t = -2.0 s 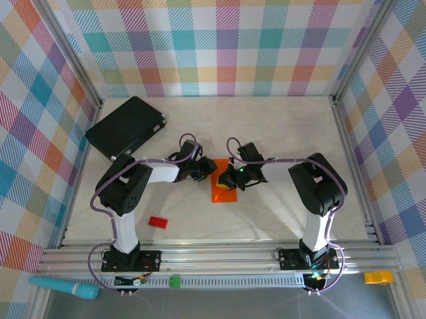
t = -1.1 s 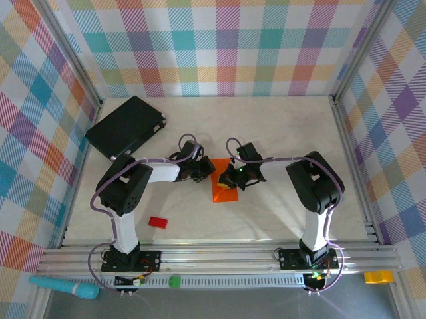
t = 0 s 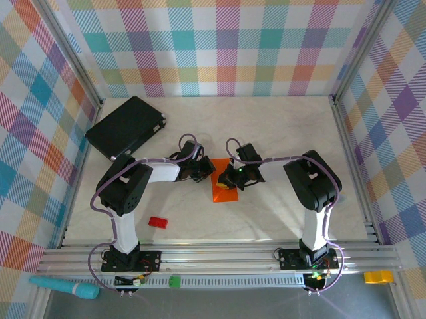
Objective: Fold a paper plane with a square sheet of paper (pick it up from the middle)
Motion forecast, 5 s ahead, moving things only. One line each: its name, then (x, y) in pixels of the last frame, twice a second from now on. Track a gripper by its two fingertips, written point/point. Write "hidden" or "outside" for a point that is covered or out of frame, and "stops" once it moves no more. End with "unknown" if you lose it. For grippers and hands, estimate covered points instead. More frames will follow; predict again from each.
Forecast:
robot's left gripper: (213, 171)/(214, 171) (214, 171)/(214, 171) (214, 171)/(214, 171) (209, 166)/(211, 165) (204, 160)/(205, 160) (213, 180)/(213, 180) (213, 181)/(213, 181) (212, 182)/(212, 182) (213, 182)/(213, 182) (213, 181)/(213, 181) (219, 177)/(220, 177)

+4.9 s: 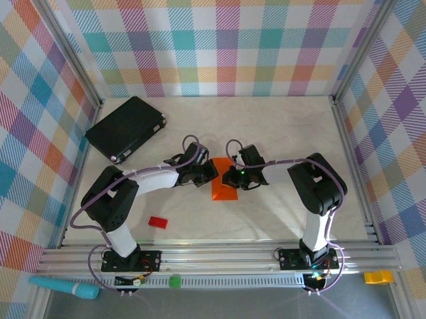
robot's left gripper: (217, 175)/(217, 175) (221, 182)/(221, 182) (217, 189)/(217, 189) (223, 189)/(223, 189) (221, 191)/(221, 191) (220, 192)/(220, 192) (217, 196)/(217, 196) (220, 195)/(220, 195) (216, 199)/(216, 199) (214, 199)/(214, 199) (209, 201)/(209, 201)

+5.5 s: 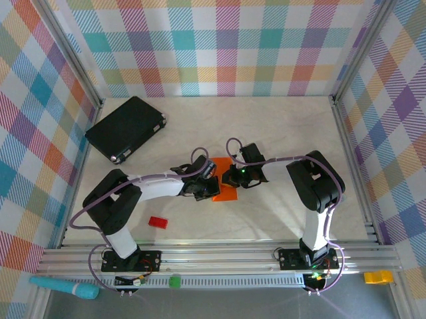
robot's left gripper: (217, 192)/(217, 192) (214, 195)/(214, 195) (215, 195)/(215, 195) (215, 195)/(215, 195) (216, 195)/(216, 195) (217, 192)/(219, 192) (220, 179)/(226, 176) (215, 180)/(221, 178) stops
robot's right gripper: (223, 184)/(223, 184) (222, 182)/(222, 182) (223, 179)/(224, 179) (220, 188)/(220, 188) (232, 178)/(232, 178) (238, 166)/(241, 169) (233, 177)/(242, 183) (231, 179)/(238, 183) (229, 183)/(233, 187) (228, 183)/(231, 185) (226, 179)/(228, 181)

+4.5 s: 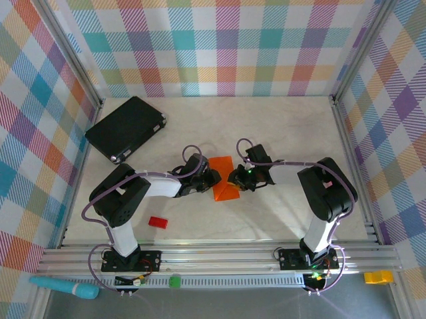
orange folded paper: (224, 179) (224, 178) (224, 178) (219, 167) (212, 154) (211, 156) (212, 155) (211, 157) (210, 158) (185, 158) (198, 170)
robot's left gripper: (215, 180)/(219, 178) (215, 180)/(219, 178) (215, 180)/(219, 178) (198, 171)/(205, 164) (202, 172)/(212, 162) (210, 167)/(216, 159) (208, 161)/(212, 157) (208, 160)/(210, 158) (205, 162)/(205, 162) (184, 157)/(184, 157) (193, 169)/(197, 170)
robot's right gripper: (228, 183)/(231, 185) (225, 179)/(228, 181) (225, 180)/(226, 181) (224, 171)/(224, 171) (217, 156)/(218, 156) (216, 156)/(216, 156) (218, 155)/(218, 156) (218, 155)/(220, 157) (226, 154)/(234, 160) (239, 157)/(251, 165) (246, 159)/(259, 166)

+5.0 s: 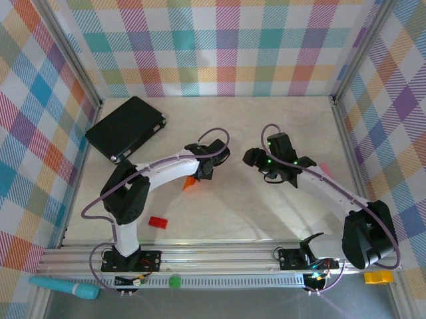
orange folded paper: (198, 170) (198, 173) (198, 173) (200, 174) (207, 174) (214, 175) stops
robot's left gripper: (193, 169)/(197, 170) (199, 175)/(213, 173) (164, 174)/(182, 165) (162, 175)/(181, 165) (166, 178)/(184, 169) (183, 182)/(198, 174) (198, 187)/(207, 182) (201, 192)/(206, 189) (203, 192)/(207, 190) (211, 186)/(214, 183) (207, 183)/(210, 180)
robot's right gripper: (246, 159)/(259, 166) (246, 163)/(256, 169) (202, 173)/(206, 174) (197, 185)/(200, 185) (216, 189)/(219, 188) (220, 178)/(225, 179) (222, 182)/(225, 184) stops

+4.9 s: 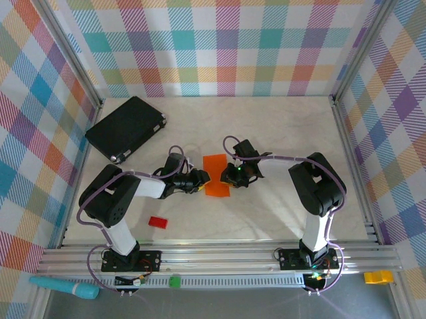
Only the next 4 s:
robot's right gripper: (222, 182)/(226, 184) (220, 181)/(226, 183) (218, 166)/(236, 169) (219, 169)/(236, 162) (210, 190)/(219, 176) (211, 193)/(217, 179) (214, 187)/(219, 178) (213, 187)/(217, 179) (214, 184)/(214, 184)

